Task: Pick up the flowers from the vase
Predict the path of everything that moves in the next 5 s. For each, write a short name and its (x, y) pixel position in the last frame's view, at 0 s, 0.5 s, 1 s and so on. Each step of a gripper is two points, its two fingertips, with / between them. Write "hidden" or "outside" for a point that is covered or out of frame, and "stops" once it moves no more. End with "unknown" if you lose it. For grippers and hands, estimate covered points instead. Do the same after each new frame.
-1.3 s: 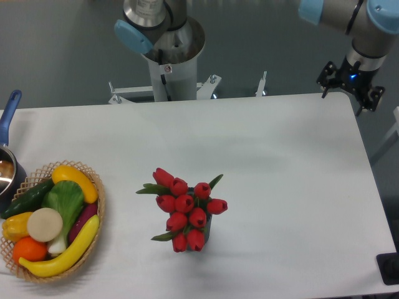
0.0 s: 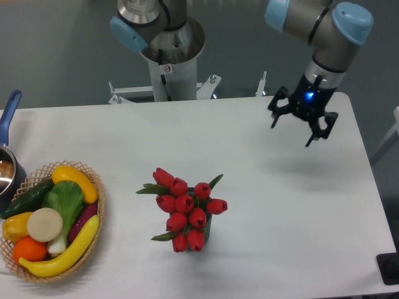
red tulip bouquet: (186, 210) (186, 210) (186, 210) (186, 210) (184, 210) (183, 212) (184, 210) (183, 201) (181, 189) (179, 176) (185, 162)
gripper: (303, 145)/(271, 128) (267, 168)/(234, 148) (241, 189)/(208, 164) (220, 208)/(190, 180) (204, 217)/(176, 188) (189, 214)/(179, 204) (188, 209)/(182, 203) (187, 202)/(180, 196) (183, 193)/(177, 186) (182, 185)/(175, 179) (190, 175)/(183, 169)

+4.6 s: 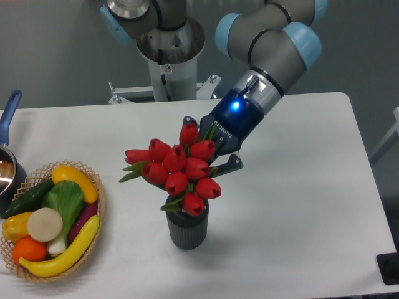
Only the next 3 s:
red tulip bouquet: (179, 174) (186, 159) (217, 140) (278, 127) (345, 130) (350, 147) (342, 156)
gripper: (183, 183)/(177, 177) (193, 173)/(185, 167) (207, 160)/(199, 154) (280, 140)/(269, 135) (339, 139)/(328, 137) (347, 138)/(337, 137) (339, 141)/(332, 140)

